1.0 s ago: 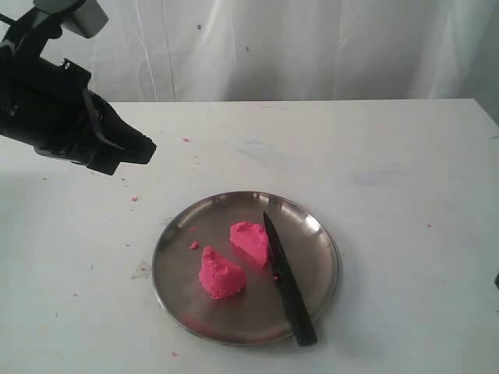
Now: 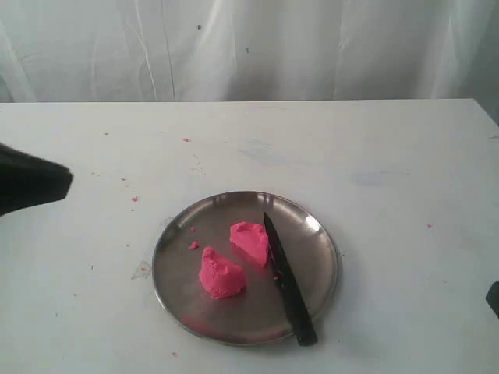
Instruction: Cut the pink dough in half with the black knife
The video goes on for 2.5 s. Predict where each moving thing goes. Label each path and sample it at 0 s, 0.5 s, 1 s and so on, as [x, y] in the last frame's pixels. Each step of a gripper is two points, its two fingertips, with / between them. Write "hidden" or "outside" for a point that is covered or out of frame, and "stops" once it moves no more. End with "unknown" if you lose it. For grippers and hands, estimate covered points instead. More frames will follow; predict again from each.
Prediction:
robot's left gripper: [66, 184]/[68, 186] outside outside outside stops

